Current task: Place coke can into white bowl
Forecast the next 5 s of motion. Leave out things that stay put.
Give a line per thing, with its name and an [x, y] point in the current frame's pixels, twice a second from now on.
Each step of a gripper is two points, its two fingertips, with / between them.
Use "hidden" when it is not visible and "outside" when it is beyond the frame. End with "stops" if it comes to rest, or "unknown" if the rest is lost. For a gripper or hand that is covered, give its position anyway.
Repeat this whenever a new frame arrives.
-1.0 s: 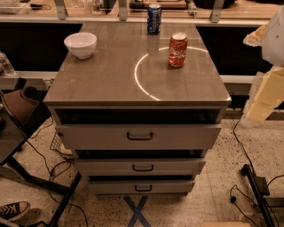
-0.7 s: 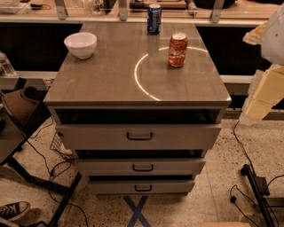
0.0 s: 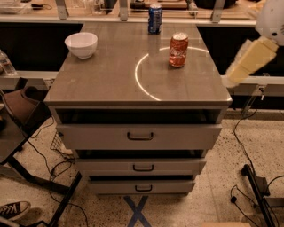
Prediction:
robot gripper: [226, 83]/[247, 10] [206, 64]/[237, 4] [200, 58]/[234, 1] [189, 56]/[223, 5] [178, 54]/[211, 11] [173, 53]/[204, 21] [170, 52]/[200, 26] [167, 52]/[191, 32] [167, 47]/[180, 35] [168, 45]/[175, 36] [166, 46]/[174, 36]

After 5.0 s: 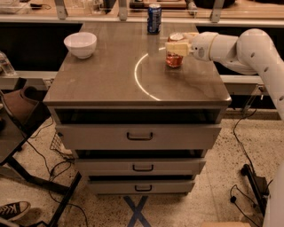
red coke can: [175, 50] [169, 33] [153, 5] [127, 2] [106, 8] [93, 13] [89, 15] [87, 19] [88, 26] [87, 29] [86, 29]
robot gripper: [166, 46]/[174, 36] [159, 29]/[167, 22] [142, 0]/[150, 0] [117, 0]/[126, 0] [97, 2]/[104, 0] [83, 5]/[91, 0] [78, 9]/[86, 2] [75, 14]/[84, 5] [76, 21]/[85, 12] [75, 24]/[84, 14] [73, 24]/[83, 15]

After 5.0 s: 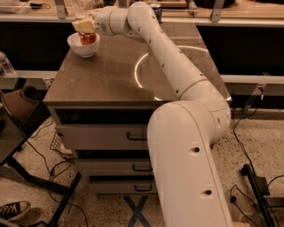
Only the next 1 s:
red coke can: [86, 29] [85, 31] [83, 36]
robot gripper: [73, 24]/[83, 15] [71, 27]/[85, 13] [65, 34]/[94, 9]

